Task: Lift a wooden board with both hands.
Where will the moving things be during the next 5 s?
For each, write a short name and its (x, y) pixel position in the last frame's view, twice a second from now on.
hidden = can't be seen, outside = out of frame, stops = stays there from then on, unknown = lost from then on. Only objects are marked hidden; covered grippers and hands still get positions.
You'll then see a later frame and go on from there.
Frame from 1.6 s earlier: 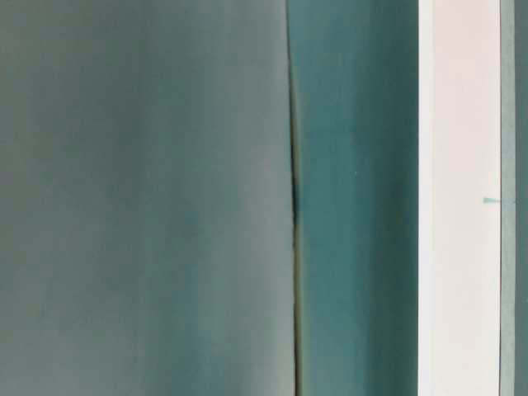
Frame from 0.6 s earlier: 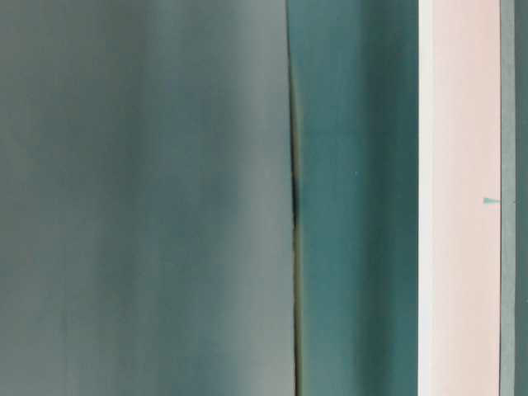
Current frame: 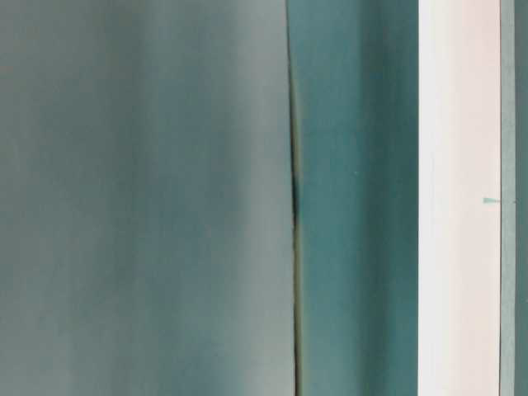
white wooden board: (460, 200) (460, 200) (460, 200) (460, 200) (460, 200) (460, 200) (460, 200) (456, 199) (443, 198) (365, 199) (285, 200)

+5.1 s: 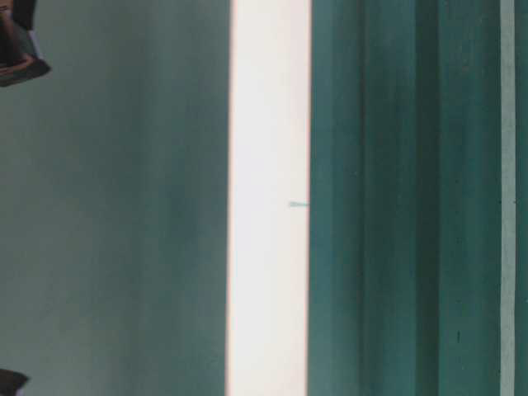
white wooden board: (269, 200) (187, 200) (105, 200) (35, 200) (3, 200) hidden hidden hidden (18, 200) (149, 201) (281, 201)

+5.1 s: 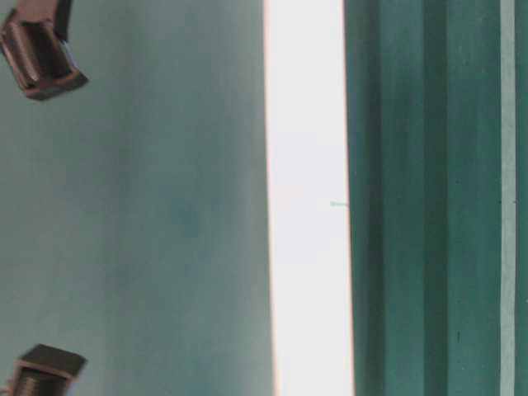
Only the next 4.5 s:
white wooden board: (309, 201) (364, 201) (419, 200) (447, 200) (458, 200) stops

